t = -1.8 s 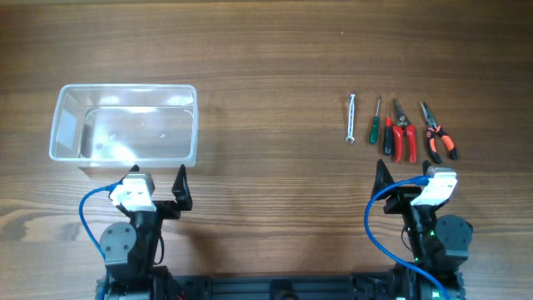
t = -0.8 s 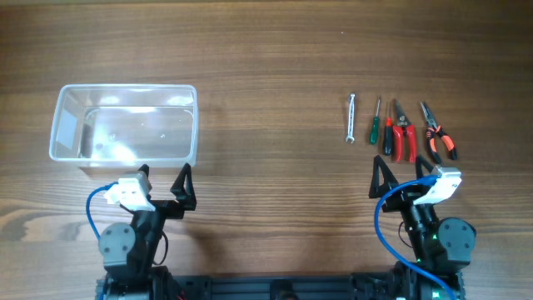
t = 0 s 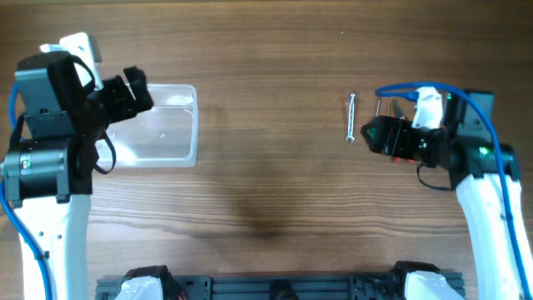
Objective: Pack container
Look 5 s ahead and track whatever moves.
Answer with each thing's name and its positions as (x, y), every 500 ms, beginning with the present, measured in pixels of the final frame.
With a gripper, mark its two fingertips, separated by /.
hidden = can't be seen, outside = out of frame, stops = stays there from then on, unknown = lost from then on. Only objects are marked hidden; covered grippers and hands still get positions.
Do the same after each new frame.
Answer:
clear plastic container: (125, 126) (125, 126) (125, 126) (125, 126) (133, 121) (160, 108) (216, 116) (263, 123) stops
left gripper: (115, 78)/(133, 70) (70, 85)/(81, 82) (60, 98)/(72, 98) (67, 113)/(82, 113) (72, 114)/(81, 113) (86, 102)/(97, 100) (147, 100)/(157, 100) (199, 102)/(210, 102) (194, 112)/(217, 112) (121, 103)/(142, 96) (66, 100)/(82, 89)
right gripper: (363, 132)/(376, 135) (357, 140)/(373, 146) (356, 152)/(373, 158) (358, 162)/(374, 167) (360, 165)/(375, 169) (361, 157)/(376, 162) (361, 154)/(376, 159) (361, 152)/(376, 157) (360, 149)/(375, 156) (403, 131)/(416, 138) (421, 131)/(441, 135)

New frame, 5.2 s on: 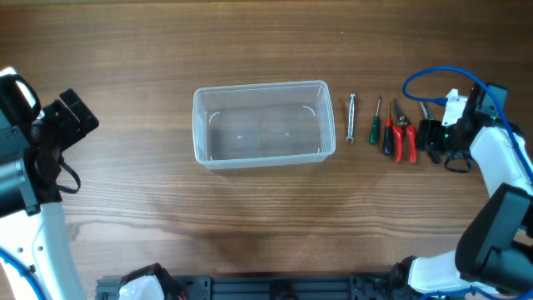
orange and black needle-nose pliers: (437, 134) (437, 134) (439, 123) (453, 83) hidden hidden hidden (246, 113) stops
right gripper: (420, 136)/(442, 138) (422, 139)/(443, 142) (429, 127)/(446, 130) (431, 91)/(447, 93) (368, 106)/(378, 102) (305, 121)/(310, 111) (276, 127)/(278, 114) (383, 96)/(397, 95) (406, 114)/(425, 117) (398, 127)/(417, 129) (397, 128)/(414, 130)

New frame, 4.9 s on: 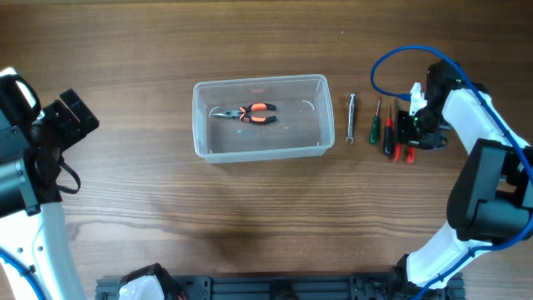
red-handled snips: (403, 133) (403, 133) (405, 133) (321, 130) (245, 127) (273, 112) (281, 108) stops
right gripper: (397, 128)/(415, 130) (397, 128)/(412, 130) (398, 129)/(412, 131) (331, 137)/(339, 128) (270, 143)/(273, 124) (290, 120)/(290, 105) (295, 114)/(299, 97) (342, 79)/(358, 95) (367, 85)/(385, 102) (384, 103)/(400, 111) (390, 120)/(403, 124)

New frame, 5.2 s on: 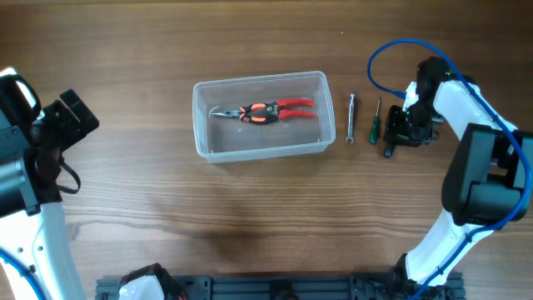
black and red screwdriver: (393, 132) (394, 133) (337, 48) (236, 132) (245, 128) stops
green screwdriver: (376, 122) (376, 122) (376, 122) (376, 122) (376, 122) (376, 122) (376, 122) (376, 122) (376, 122) (379, 93) (329, 81)
right gripper: (389, 126)/(401, 129) (391, 127)/(399, 128) (337, 67)/(346, 60) (256, 139)/(258, 130) (259, 133)/(259, 123) (282, 123)/(284, 113) (394, 68)/(407, 69) (388, 97)/(403, 101) (374, 113)/(385, 115) (375, 92)/(384, 93) (335, 90)/(341, 87)

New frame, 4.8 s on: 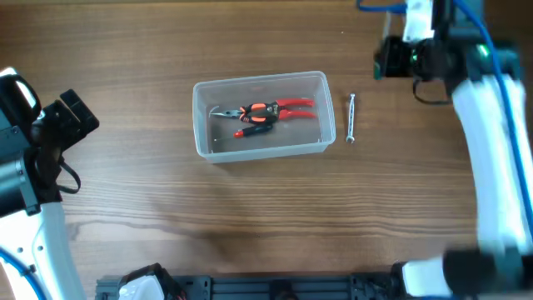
green screwdriver: (382, 48) (248, 129) hidden hidden (252, 136) stops
small silver wrench: (351, 118) hidden (351, 118) (351, 118) (351, 118) (351, 118) (352, 123) hidden (296, 139) (291, 142) (289, 144)
right gripper: (378, 58)/(387, 60) (272, 137)/(272, 127) (266, 142)/(266, 132) (340, 76)/(348, 73) (369, 58)/(382, 60) (345, 93)/(358, 94) (348, 98)/(356, 99) (327, 98)/(335, 92) (294, 141)/(294, 133) (286, 122)/(289, 111) (326, 73)/(338, 83)

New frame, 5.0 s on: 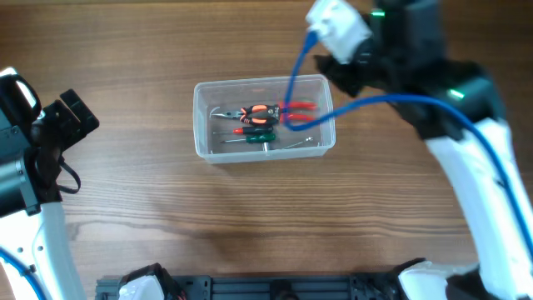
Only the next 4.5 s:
left gripper: (56, 102)/(71, 91) (56, 102)/(71, 91) (56, 102)/(71, 91) (56, 102)/(71, 91) (56, 102)/(71, 91) (56, 102)/(71, 91) (56, 102)/(71, 91) (70, 126)/(87, 108) (110, 149)/(143, 138) (136, 164)/(176, 157)
right gripper: (326, 73)/(338, 83) (363, 68)/(379, 81) (401, 63)/(419, 79) (444, 67)/(475, 86) (403, 140)/(454, 144) (391, 150)/(436, 158) (389, 152)/(432, 161) stops

